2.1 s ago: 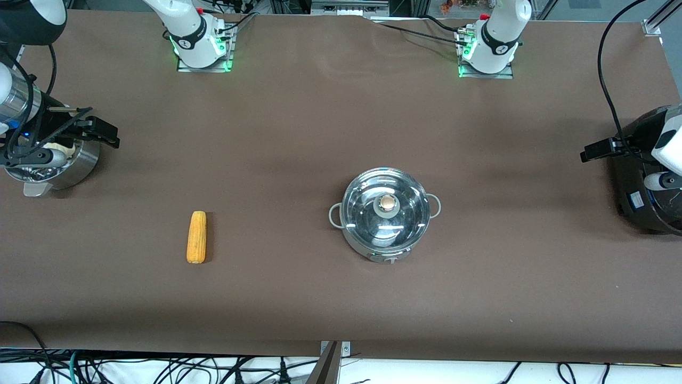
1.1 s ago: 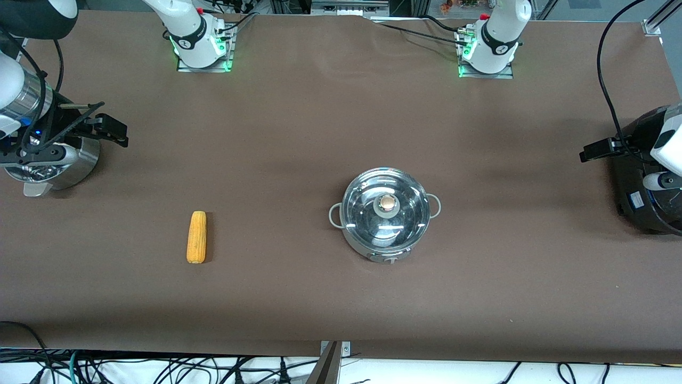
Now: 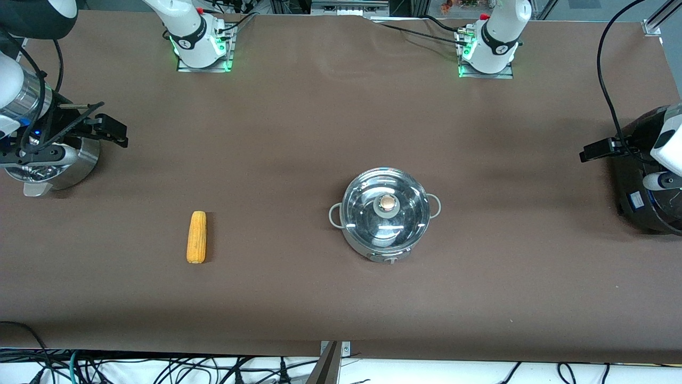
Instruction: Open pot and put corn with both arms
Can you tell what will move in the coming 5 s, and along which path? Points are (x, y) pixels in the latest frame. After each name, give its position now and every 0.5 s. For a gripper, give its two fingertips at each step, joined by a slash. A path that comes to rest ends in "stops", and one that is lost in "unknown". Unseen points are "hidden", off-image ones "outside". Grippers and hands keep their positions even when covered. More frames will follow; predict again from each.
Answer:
robot's left gripper: (582, 156)/(621, 152) (582, 156)/(621, 152) (582, 156)/(621, 152) (582, 156)/(621, 152) (582, 156)/(621, 152) (582, 156)/(621, 152) (582, 156)/(621, 152) (582, 156)/(621, 152) (560, 165)/(599, 158) (509, 197)/(545, 190) (453, 214)/(487, 204)

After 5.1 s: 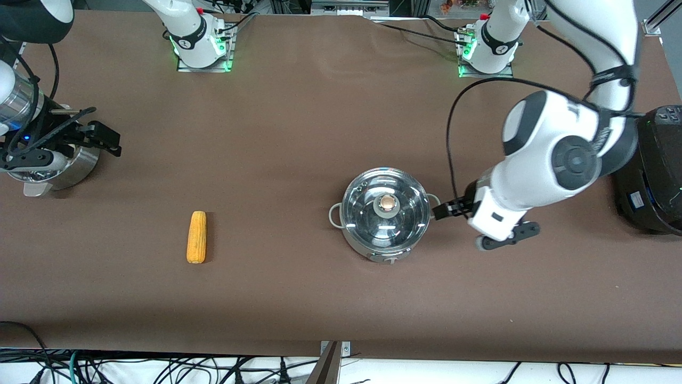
glass lid with knob: (386, 208) (386, 208) (386, 208) (386, 208) (386, 208) (387, 207) (404, 200) (446, 204) (499, 220) (535, 234) (534, 236)
robot's left gripper: (439, 214)/(472, 205) (392, 212)/(424, 205) (373, 213)/(404, 207) (371, 212)/(401, 206) (379, 209)/(400, 205) (380, 209)/(397, 205) (394, 201)/(410, 197) (440, 202)/(458, 197) (528, 226)/(545, 223) (533, 234)/(549, 232) (537, 237)/(552, 235)
robot's right gripper: (74, 153)/(117, 152) (70, 162)/(111, 162) (77, 187)/(116, 188) (104, 215)/(137, 215) (126, 226)/(157, 225) (153, 231)/(183, 230) (157, 232)/(186, 231) (174, 234)/(203, 234) (177, 236)/(205, 236) (185, 240)/(209, 240) (195, 242)/(209, 241)

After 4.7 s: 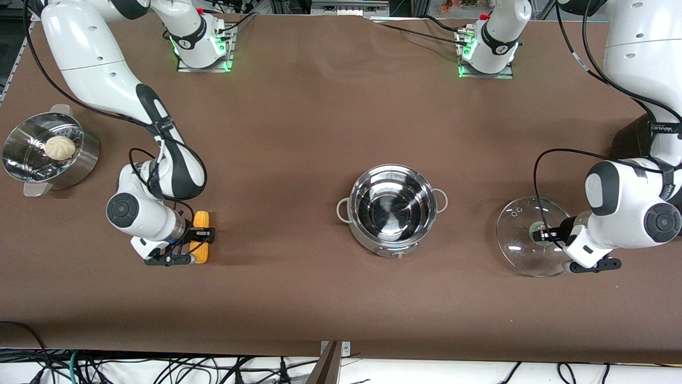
yellow corn cob: (199, 237) (199, 233) (279, 168) (355, 182) (384, 186) (386, 193) (389, 201) stops
robot's left gripper: (537, 237)/(552, 235) (531, 236)/(546, 235) (529, 236)/(552, 233) (541, 241)/(570, 238) (582, 209)/(618, 205) (595, 164)/(635, 161) (590, 158)/(630, 155) (590, 148)/(633, 148) (604, 139)/(650, 138) stops
robot's right gripper: (193, 240)/(210, 240) (195, 236)/(208, 235) (264, 176)/(278, 176) (362, 185)/(374, 185) (383, 190)/(394, 190) (381, 197)/(393, 197) (370, 201)/(397, 201) (305, 194)/(342, 194) (199, 179)/(240, 184) (65, 170)/(109, 171) (53, 142)/(95, 143)

